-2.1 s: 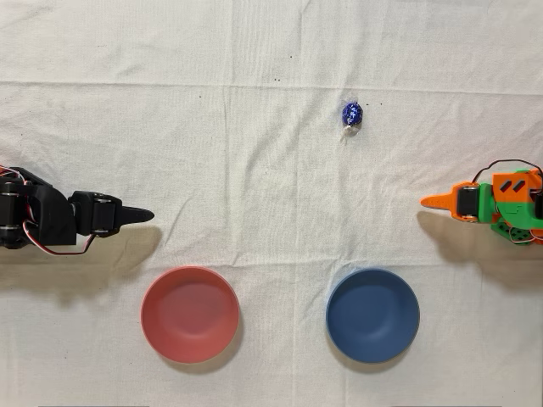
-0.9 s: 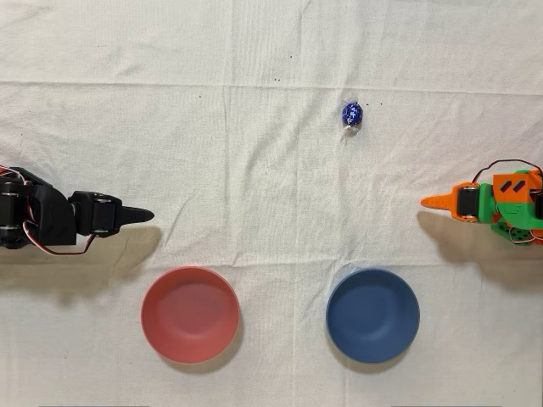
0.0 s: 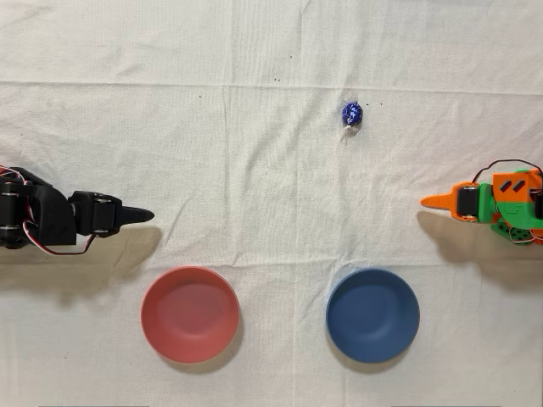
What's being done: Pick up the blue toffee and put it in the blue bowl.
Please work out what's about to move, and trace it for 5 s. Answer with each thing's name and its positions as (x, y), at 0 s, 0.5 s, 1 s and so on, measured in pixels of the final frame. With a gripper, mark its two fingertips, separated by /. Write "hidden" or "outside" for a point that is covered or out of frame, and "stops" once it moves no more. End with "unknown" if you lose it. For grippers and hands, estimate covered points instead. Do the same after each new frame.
gripper: (421, 203)/(421, 203) (421, 204)/(421, 204) (419, 197)/(419, 197) (411, 179)/(411, 179) (388, 152)/(382, 152) (390, 126)/(364, 119) (376, 116)/(352, 107) (367, 118)/(341, 108) (360, 121)/(333, 111) (359, 121)/(340, 116) (360, 120)/(346, 117)

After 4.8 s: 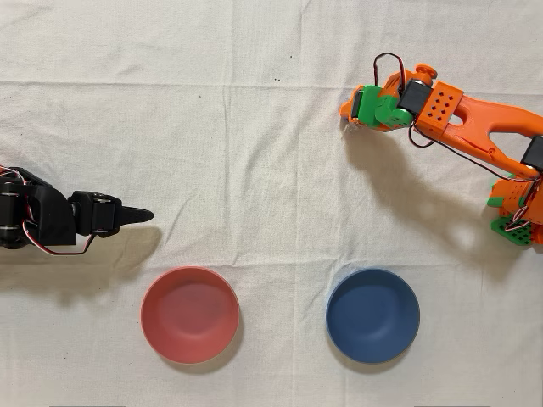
blue wrapped toffee: (354, 114) (358, 136) (363, 167) (370, 233) (382, 312) (384, 333) (365, 324) (352, 327) stops
gripper: (360, 120)/(346, 116) (363, 124)/(349, 121) (365, 160)/(350, 161) (374, 237)/(361, 244) (385, 311)/(376, 323) (389, 335)/(380, 348) (381, 324)/(370, 337) (384, 306)/(361, 331) (397, 282)/(387, 292) (425, 247)/(425, 247) (420, 208)/(420, 208)

